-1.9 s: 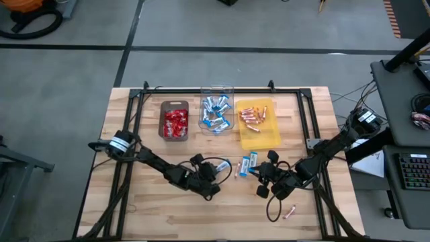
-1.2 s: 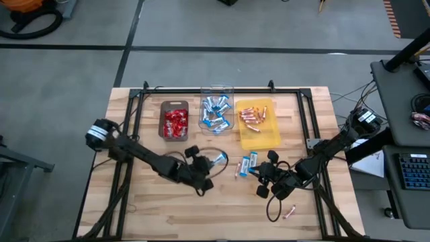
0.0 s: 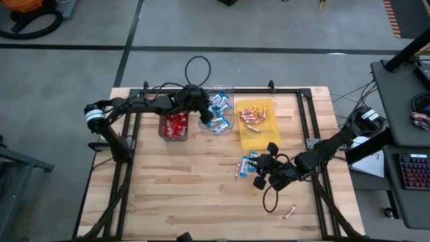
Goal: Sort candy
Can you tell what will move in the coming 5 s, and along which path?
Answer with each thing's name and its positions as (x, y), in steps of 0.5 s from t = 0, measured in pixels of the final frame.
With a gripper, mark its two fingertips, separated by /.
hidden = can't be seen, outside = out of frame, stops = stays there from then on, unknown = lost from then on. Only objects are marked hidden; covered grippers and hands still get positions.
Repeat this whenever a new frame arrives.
robot's left gripper: (210, 102)/(211, 103) (210, 101)/(212, 105) (218, 117)/(220, 122) (220, 145)/(221, 151) (220, 151)/(220, 157) (218, 152)/(219, 158) (217, 158)/(218, 164) (211, 162)/(211, 168) (199, 161)/(199, 167) (189, 151)/(190, 156) (190, 149)/(191, 154)
robot's right gripper: (248, 162)/(249, 159) (248, 161)/(249, 159) (246, 171)/(247, 169) (277, 193)/(277, 190) (291, 212)/(289, 205) (293, 215)/(291, 209) (290, 212)/(290, 211) (274, 191)/(274, 191) (261, 130)/(261, 130) (257, 106)/(257, 104) (252, 121)/(254, 117)

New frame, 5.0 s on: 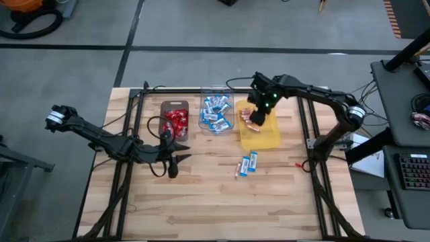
blue and white candy bar: (253, 161) (253, 161) (253, 161) (252, 161) (252, 162) hidden hidden (242, 174) (230, 181) (223, 179) (223, 174)
robot's left gripper: (190, 149)/(191, 154) (201, 157)/(202, 162) (204, 165)/(205, 171) (203, 171)/(203, 177) (201, 171)/(202, 177) (200, 171)/(201, 178) (199, 171)/(200, 177) (199, 172)/(199, 178) (206, 179)/(205, 187) (219, 173)/(218, 186) (221, 175)/(221, 176)
robot's right gripper: (252, 121)/(254, 117) (259, 154)/(261, 150) (258, 164)/(263, 159) (252, 161)/(259, 158) (251, 166)/(255, 162) (254, 167)/(260, 164) (254, 169)/(260, 166) (252, 170)/(252, 169) (231, 186)/(231, 184) (223, 176)/(223, 175) (223, 180)/(223, 176)

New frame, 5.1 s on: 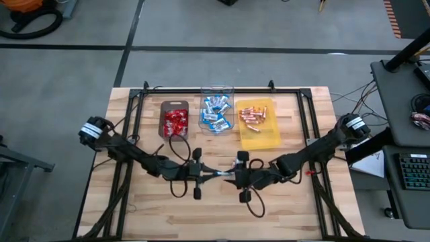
blue and white candy bar: (224, 173) (210, 120) (209, 104) stops
robot's left gripper: (221, 173)/(221, 174) (210, 120)/(210, 121) (207, 96)/(207, 97) (212, 93)/(213, 98) (217, 121)/(217, 126) (219, 160)/(220, 165) (227, 169)/(230, 177) (228, 167)/(232, 176) (228, 166)/(232, 173) (228, 167)/(229, 168) (227, 174)/(227, 174)
robot's right gripper: (224, 179)/(224, 173) (235, 165)/(236, 157) (233, 166)/(234, 158) (234, 166)/(235, 158) (234, 167)/(236, 160) (243, 178)/(245, 173) (251, 182)/(252, 176) (249, 180)/(251, 174) (249, 179)/(251, 173) (249, 179)/(251, 174) (247, 175)/(248, 170)

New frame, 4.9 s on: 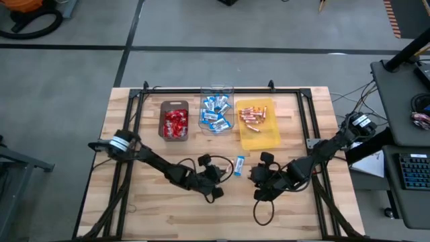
pink candy roll: (228, 169) (235, 174) (238, 176) (240, 177) hidden hidden (255, 155) (256, 156) (256, 156) (257, 156) (257, 160)
robot's left gripper: (226, 170)/(226, 170) (230, 179)/(230, 179) (235, 182)/(235, 182) (235, 181)/(235, 181) (233, 168)/(234, 172) (234, 137)/(235, 141) (226, 159)/(226, 162) (215, 155)/(215, 159) stops
robot's right gripper: (249, 177)/(250, 172) (242, 179)/(241, 170) (242, 179)/(241, 170) (242, 176)/(242, 176) (242, 166)/(242, 166) (259, 131)/(259, 131) (259, 152)/(259, 152) (264, 160)/(264, 160) (263, 159)/(265, 153) (260, 160)/(262, 155) (260, 162)/(260, 161)

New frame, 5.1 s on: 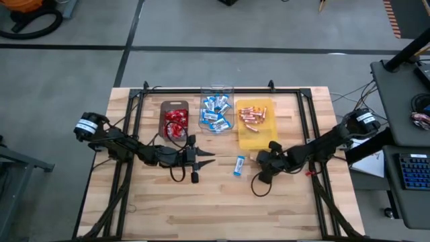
pink candy roll: (257, 161) (257, 165) (257, 165) (257, 165) (257, 166) (256, 167) (253, 154) hidden hidden (263, 125) (263, 125)
robot's left gripper: (215, 156)/(215, 160) (215, 156)/(215, 160) (215, 162)/(215, 166) (216, 162)/(215, 165) (216, 161)/(216, 165) (216, 161)/(216, 165) (216, 161)/(216, 165) (216, 161)/(216, 165) (214, 163)/(215, 166) (214, 167)/(215, 171) (232, 175)/(234, 180)
robot's right gripper: (259, 163)/(259, 162) (255, 162)/(255, 162) (258, 167)/(258, 167) (259, 165)/(260, 161) (256, 169)/(257, 163) (256, 168)/(256, 166) (251, 161)/(251, 160) (259, 119)/(263, 117) (254, 125)/(261, 119) (256, 156)/(258, 150) (266, 168)/(270, 161)

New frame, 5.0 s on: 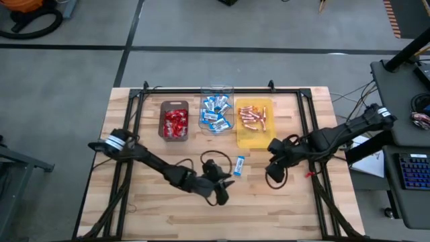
blue and white candy bar: (239, 166) (239, 166) (239, 164) (239, 165) (239, 168) (226, 148) (217, 108) stops
robot's left gripper: (232, 175)/(234, 180) (234, 164)/(240, 174) (235, 162)/(241, 171) (236, 165)/(239, 168) (237, 172)/(237, 173) (222, 156)/(222, 157) (212, 118)/(212, 118) (208, 103)/(210, 106) (213, 118)/(215, 125) (189, 147)/(189, 152) (174, 147)/(174, 147)
robot's right gripper: (266, 168)/(270, 161) (265, 169)/(269, 161) (265, 167)/(268, 159) (265, 166)/(269, 159) (265, 166)/(269, 159) (265, 166)/(268, 158) (264, 164)/(268, 156) (263, 161)/(267, 153) (259, 160)/(261, 151) (253, 159)/(253, 149) (262, 147)/(263, 137)

